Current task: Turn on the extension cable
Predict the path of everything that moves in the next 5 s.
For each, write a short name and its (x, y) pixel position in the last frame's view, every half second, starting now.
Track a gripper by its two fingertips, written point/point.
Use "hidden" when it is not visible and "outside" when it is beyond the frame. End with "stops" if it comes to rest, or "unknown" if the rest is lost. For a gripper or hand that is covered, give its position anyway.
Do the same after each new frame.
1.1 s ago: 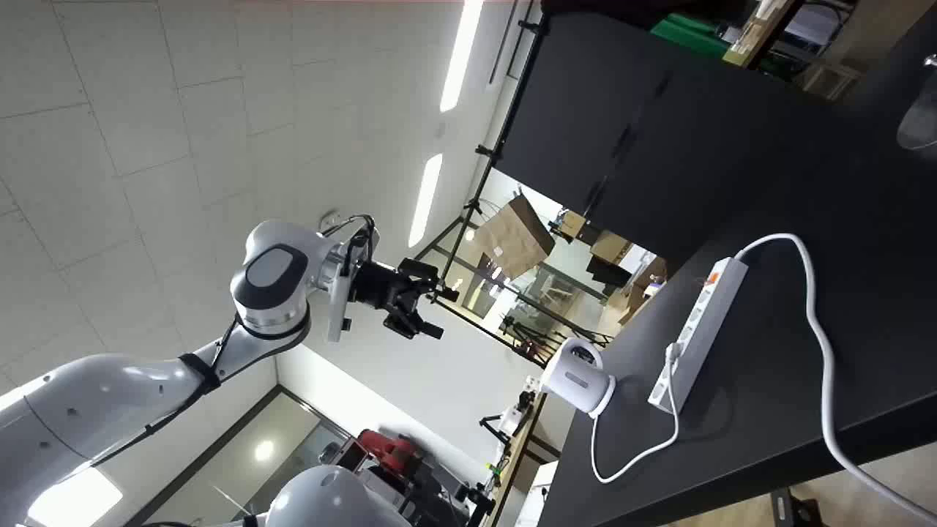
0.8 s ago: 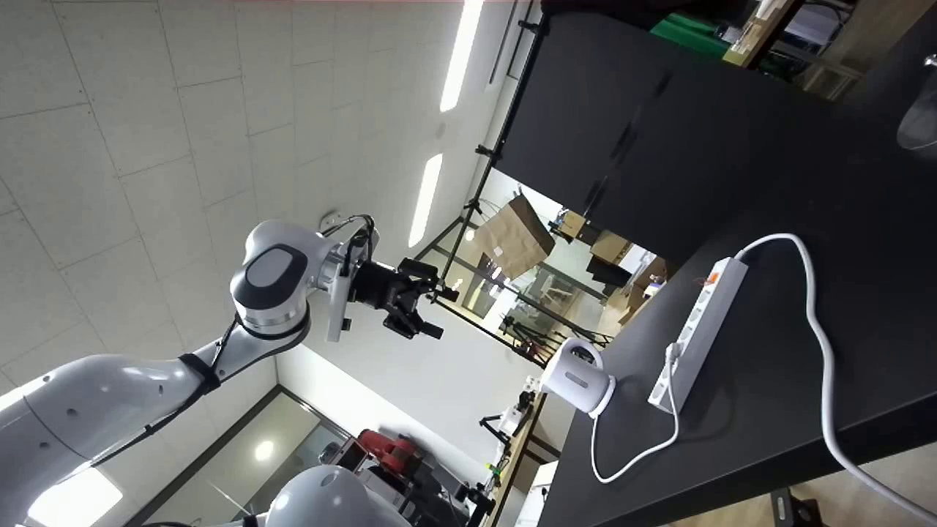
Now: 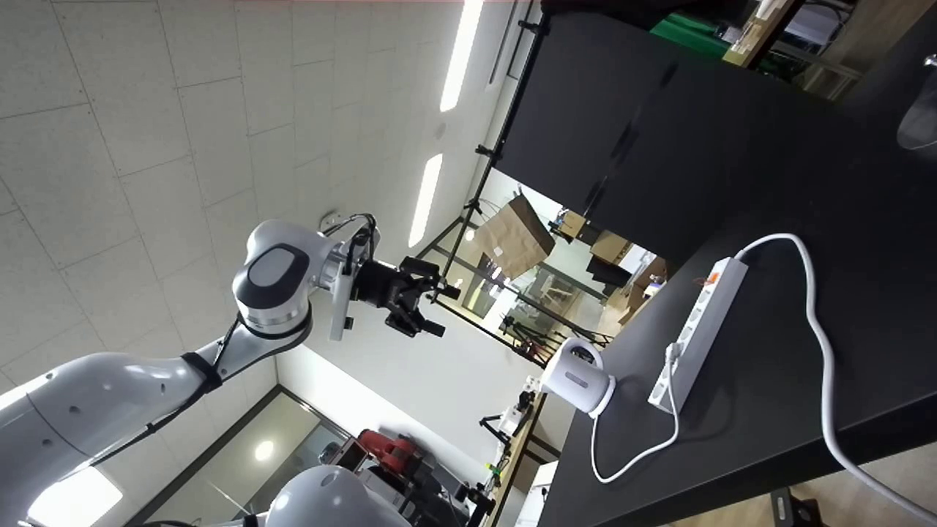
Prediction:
gripper: (458, 295)/(444, 330) (514, 256)/(499, 294) (586, 214)/(570, 253) (600, 207)/(584, 246) (599, 207)/(583, 247) (616, 191)/(600, 230) (654, 184)/(643, 205) (677, 221)/(675, 223) (677, 233)/(677, 233) (683, 236)/(683, 236) (696, 249)/(695, 249)

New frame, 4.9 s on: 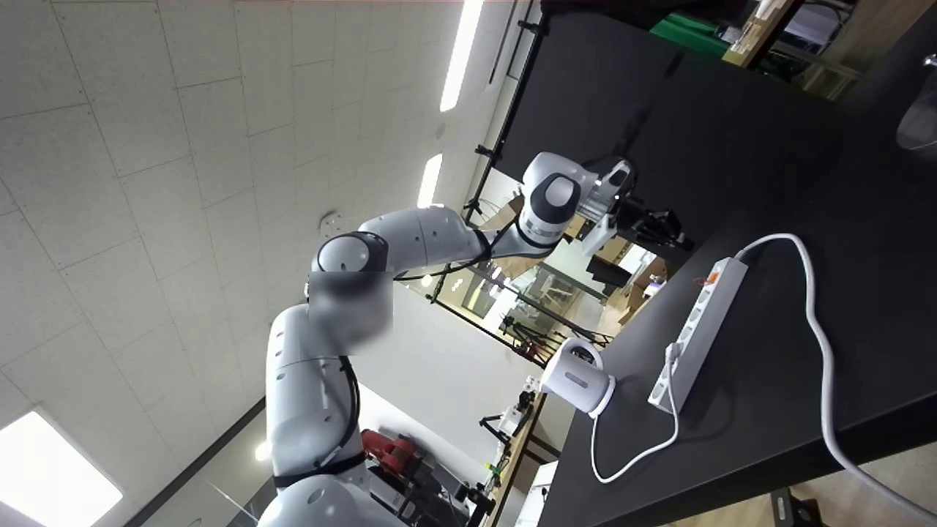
gripper: (693, 246)/(693, 246) (696, 249)/(696, 249) (697, 250)/(697, 250) (701, 257)/(700, 257) (701, 267)/(701, 267) (707, 275)/(707, 275) (712, 275)/(711, 275) (714, 277)/(714, 277) (715, 275)/(714, 276) (710, 280)/(710, 280) (704, 283)/(704, 283)

